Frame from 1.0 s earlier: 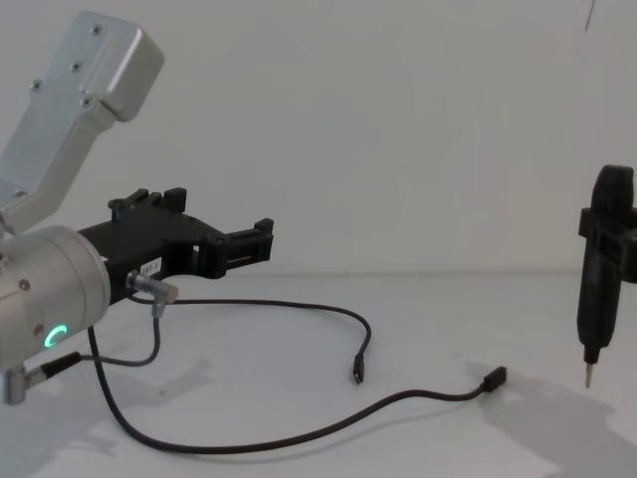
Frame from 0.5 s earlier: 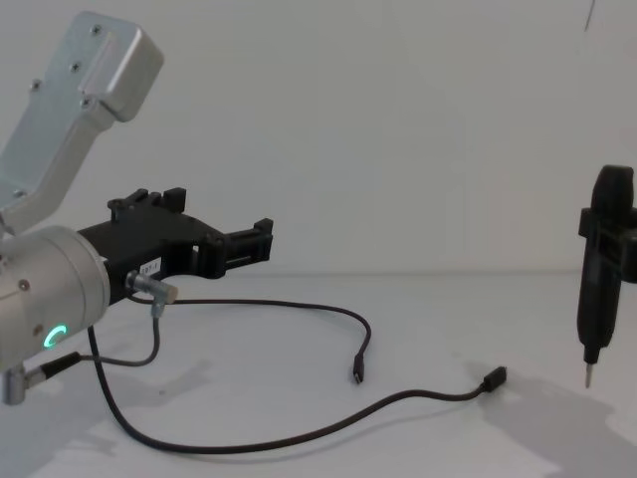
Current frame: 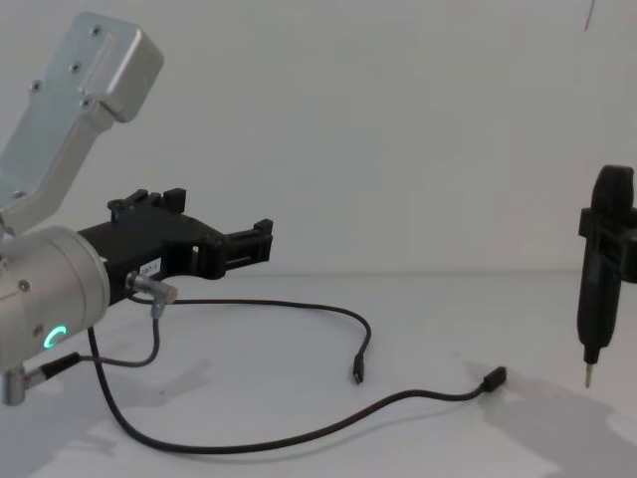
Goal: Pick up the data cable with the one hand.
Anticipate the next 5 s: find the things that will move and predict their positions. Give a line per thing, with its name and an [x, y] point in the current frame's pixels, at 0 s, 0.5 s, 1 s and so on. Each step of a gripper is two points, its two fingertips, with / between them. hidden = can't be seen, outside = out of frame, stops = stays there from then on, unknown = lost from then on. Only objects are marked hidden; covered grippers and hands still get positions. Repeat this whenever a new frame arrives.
black voltage tester pen: [603, 267] [603, 267] [603, 267] [603, 267] [603, 267] [603, 267] [603, 267] [603, 267] [603, 267] [603, 267] [601, 254]
left gripper: [177, 199]/[266, 236] [177, 200]/[266, 237] [178, 202]/[266, 240] [198, 218]/[282, 261] [245, 252]/[323, 301] [293, 285]/[363, 342] [314, 317]/[386, 372] [338, 341]/[409, 392] [362, 373]/[409, 406] [383, 392]/[395, 401] [379, 379]/[389, 387]
right gripper: [585, 224]/[604, 219] [585, 224]/[604, 219] [585, 224]/[604, 219] [585, 224]/[604, 219] [585, 224]/[604, 219] [585, 224]/[604, 219] [585, 224]/[604, 219] [585, 224]/[604, 219] [585, 224]/[604, 219] [585, 224]/[604, 219] [583, 211]/[602, 207]

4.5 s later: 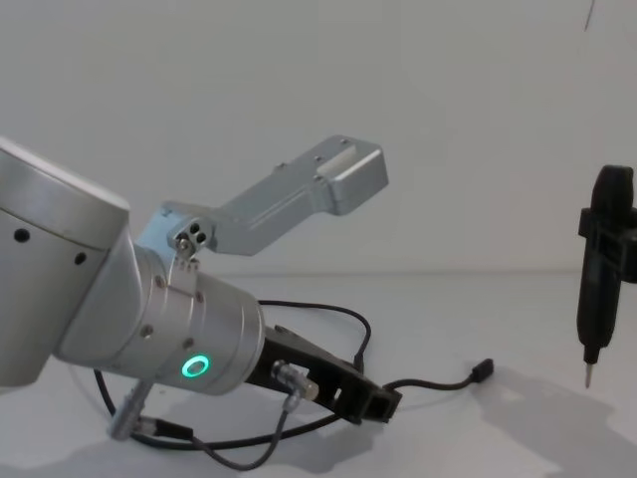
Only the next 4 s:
black data cable: [255, 377] [253, 371] [251, 364] [256, 352] [258, 342] stops
black voltage tester pen: [603, 267] [601, 254] [598, 241] [586, 169] [574, 150] [561, 147] [545, 161] [535, 170] [527, 176]
left gripper: [383, 392]/[395, 401] [379, 379]/[389, 387] [374, 365]/[382, 372] [367, 337]/[374, 343] [366, 315]/[373, 321] [366, 308]/[373, 315] stops
right gripper: [585, 224]/[604, 219] [583, 211]/[602, 207] [581, 198]/[600, 194] [570, 127]/[591, 124] [560, 106]/[581, 104] [548, 104]/[569, 102] [532, 118]/[552, 116] [522, 128]/[542, 125] [514, 135]/[535, 132]

